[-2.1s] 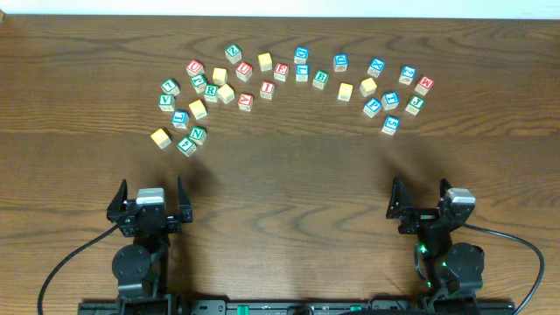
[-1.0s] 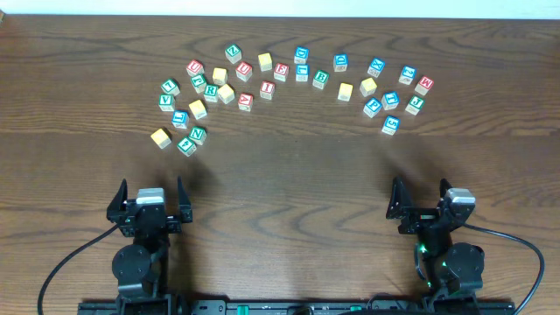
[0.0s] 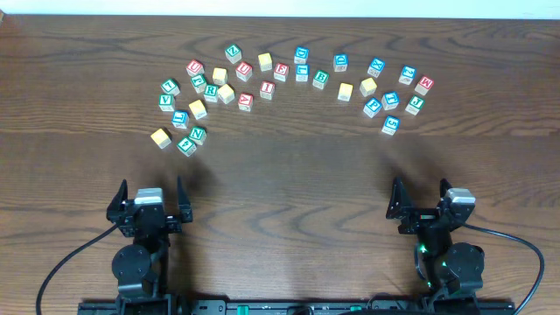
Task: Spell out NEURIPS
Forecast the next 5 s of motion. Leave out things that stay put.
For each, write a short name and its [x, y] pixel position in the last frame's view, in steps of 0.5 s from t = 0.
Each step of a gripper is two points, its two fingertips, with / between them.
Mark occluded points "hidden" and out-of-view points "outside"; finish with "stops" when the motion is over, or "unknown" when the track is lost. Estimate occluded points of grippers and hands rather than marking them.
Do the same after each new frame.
robot's left gripper: [126, 181]/[176, 180] [121, 162]/[173, 162] [127, 115]/[177, 118] [157, 106]/[202, 110] [185, 117]/[215, 122] [189, 125]/[215, 129] [190, 130]/[215, 133] [194, 131]/[211, 134] [197, 132]/[208, 134] [203, 132]/[213, 133] [243, 135]/[253, 136]

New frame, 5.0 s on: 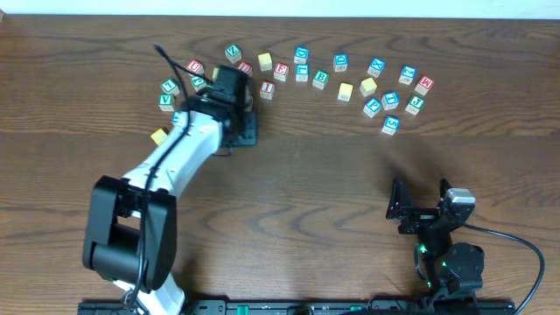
robot's left gripper: [243, 135]/[253, 136] [266, 135]/[276, 135] [264, 141]/[274, 141] [264, 143]/[274, 142] [260, 144]/[277, 144] [259, 145]/[277, 145] [260, 80]/[284, 84] [265, 49]/[288, 55] [271, 57]/[292, 62] [272, 69]/[292, 74] [274, 70]/[294, 75]

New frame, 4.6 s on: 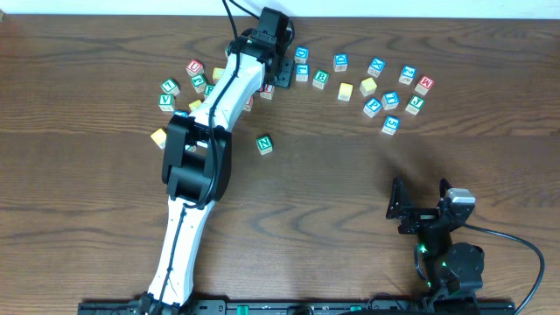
red E block: hidden hidden hidden hidden hidden hidden hidden [282, 104] [289, 125] [283, 133] [280, 136]
robot's left gripper: [272, 70]/[292, 76] [275, 68]/[294, 73] [277, 65]/[294, 69] [277, 63]/[295, 68] [280, 69]/[292, 72] [281, 69]/[291, 72] [276, 60]/[286, 62] [284, 104]/[294, 106] [290, 129]/[301, 129] [277, 136]/[287, 134] [278, 136]/[287, 133]

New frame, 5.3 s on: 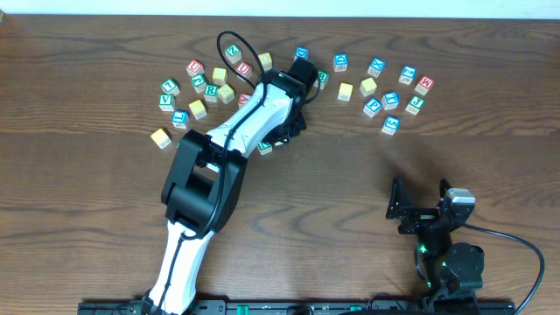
robot's left gripper: [279, 140]/[290, 136] [276, 145]/[294, 139] [262, 101]/[298, 99] [215, 35]/[252, 39] [208, 21]/[243, 28] [216, 34]/[249, 41] [221, 45]/[252, 52] [225, 60]/[254, 68] [229, 63]/[254, 71] [230, 59]/[254, 67] [234, 60]/[258, 68]

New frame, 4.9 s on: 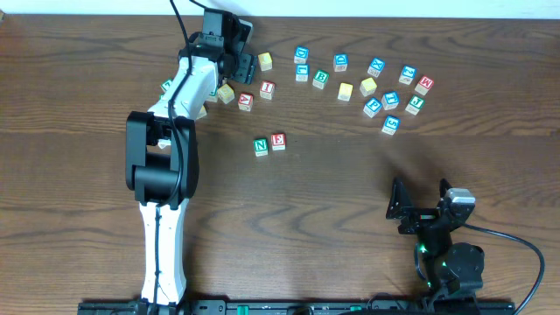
robot's left gripper: [234, 59]/[257, 68] [235, 68]/[257, 77] [244, 68]/[258, 74] [249, 69]/[260, 74] [245, 54]/[257, 58] [248, 45]/[262, 50] [244, 66]/[261, 71] [246, 68]/[262, 73] [249, 70]/[261, 74] [249, 63]/[259, 67] [245, 61]/[262, 67]

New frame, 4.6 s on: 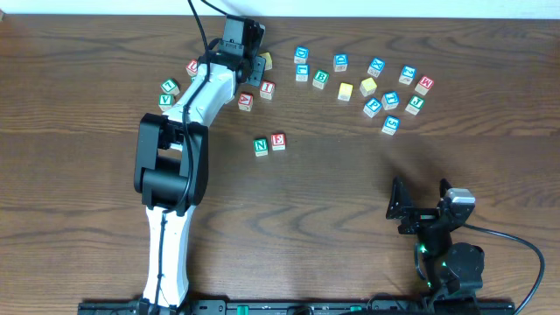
robot's left gripper: [249, 63]/[259, 66] [245, 60]/[263, 66] [246, 64]/[263, 70] [248, 69]/[260, 72] [250, 69]/[259, 72] [250, 68]/[258, 71] [261, 57]/[271, 61] [295, 117]/[306, 119] [297, 129]/[308, 129] [292, 135]/[302, 135] [290, 137]/[304, 137]

